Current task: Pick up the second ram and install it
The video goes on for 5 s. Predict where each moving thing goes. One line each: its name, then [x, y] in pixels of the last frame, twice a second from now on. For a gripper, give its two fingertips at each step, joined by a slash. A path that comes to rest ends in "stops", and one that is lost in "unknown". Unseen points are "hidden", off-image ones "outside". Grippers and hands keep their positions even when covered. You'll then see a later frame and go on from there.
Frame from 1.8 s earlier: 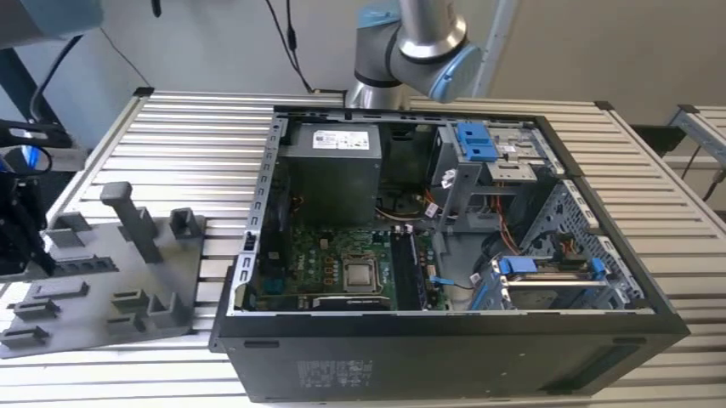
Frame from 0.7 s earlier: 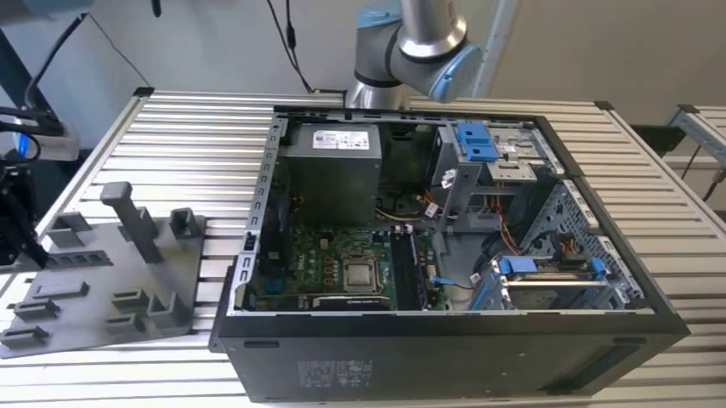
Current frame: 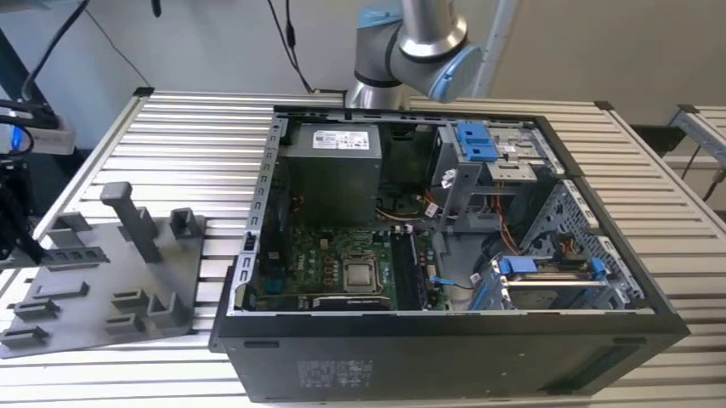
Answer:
black RAM stick: [43, 257] [37, 251] [31, 245] [25, 238] [20, 232] [16, 228] stops
black robot gripper: [35, 257]/[39, 252] [28, 251]/[31, 245] [21, 245]/[25, 239] [15, 238]/[18, 232] [9, 232]/[12, 227] [5, 228]/[8, 222] [2, 225]/[5, 219] [1, 224]/[5, 219] [1, 224]/[5, 219] [1, 224]/[5, 219] [8, 224]/[11, 218]

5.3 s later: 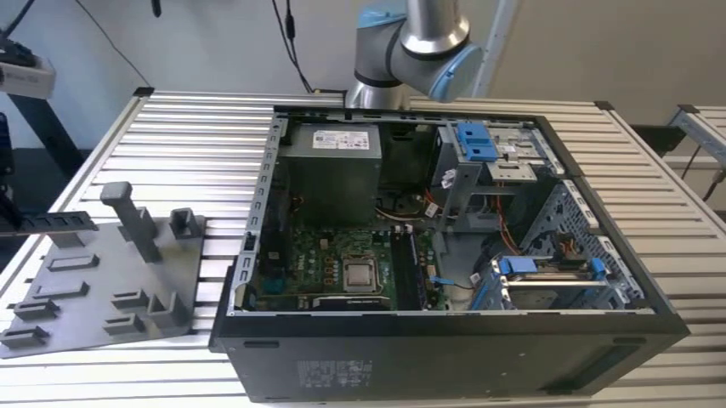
black RAM stick: [22, 224] [30, 224] [38, 224] [46, 223] [55, 223] [58, 223] [54, 219] [48, 214] [42, 208] [44, 206] [48, 205]
black robot gripper: [11, 223]/[15, 218] [20, 223]/[24, 218] [29, 223]/[32, 218] [38, 223]/[41, 218] [47, 223]/[50, 218] [50, 223]/[53, 218] [46, 219]/[50, 213] [41, 214]/[45, 208] [34, 207]/[38, 201] [36, 205]/[40, 199] [40, 204]/[44, 198]

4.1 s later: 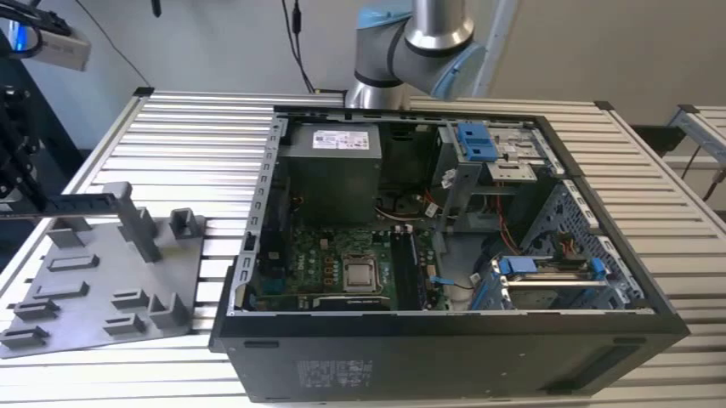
black RAM stick: [41, 206] [45, 206] [49, 205] [53, 204] [60, 204] [72, 203] [83, 203] [93, 202] [103, 202] [112, 201] [121, 201]
black robot gripper: [33, 205]/[36, 199] [37, 205]/[40, 199] [41, 204]/[44, 198] [45, 203]/[49, 198] [52, 203]/[56, 197] [65, 202]/[68, 196] [75, 201]/[79, 196] [86, 201]/[89, 195] [96, 201]/[99, 195] [105, 200]/[109, 194] [114, 200]/[118, 194]

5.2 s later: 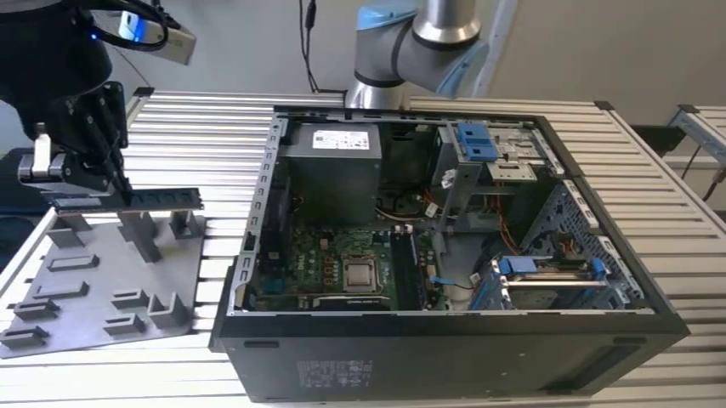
black RAM stick: [125, 201] [138, 200] [150, 200] [163, 200] [176, 199] [188, 198] [202, 198] [216, 198] [229, 197] [244, 197] [259, 196]
black robot gripper: [118, 199]/[121, 194] [131, 199]/[134, 193] [144, 199]/[147, 193] [156, 199]/[160, 193] [169, 198]/[173, 192] [182, 197]/[186, 192] [196, 197]/[200, 192] [209, 197]/[213, 191] [222, 196]/[225, 191] [237, 195]/[240, 190] [252, 195]/[255, 189]

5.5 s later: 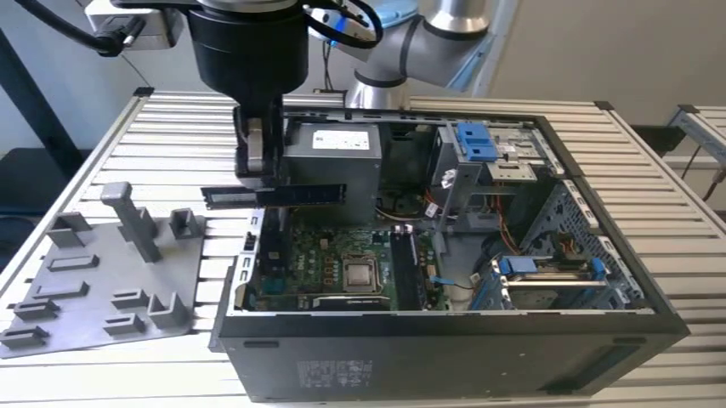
black RAM stick: [275, 196] [288, 196] [302, 195] [315, 195] [329, 194] [343, 194] [356, 193] [369, 193] [380, 193] [391, 193] [403, 193]
black robot gripper: [268, 194]/[270, 188] [282, 193]/[284, 187] [297, 192]/[298, 187] [312, 191]/[313, 186] [326, 191]/[327, 185] [341, 190]/[340, 184] [354, 190]/[354, 184] [368, 189]/[367, 184] [380, 189]/[378, 184] [392, 189]/[390, 184] [404, 189]/[402, 184]

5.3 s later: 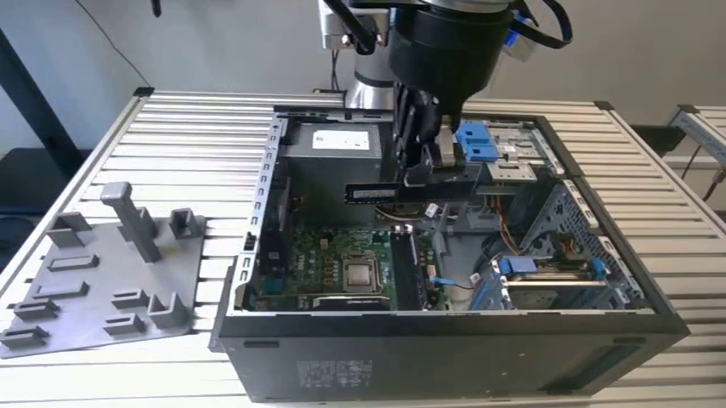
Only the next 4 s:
black RAM stick: [410, 193] [418, 193] [422, 193] [425, 192] [428, 192] [429, 191] [428, 190] [426, 183] [421, 171]
black robot gripper: [412, 189]/[410, 184] [420, 189]/[418, 184] [424, 189]/[422, 184] [427, 189]/[425, 183] [430, 188]/[428, 183] [431, 188]/[429, 182] [430, 186]/[428, 180] [428, 179]/[426, 173] [425, 167]/[422, 161]

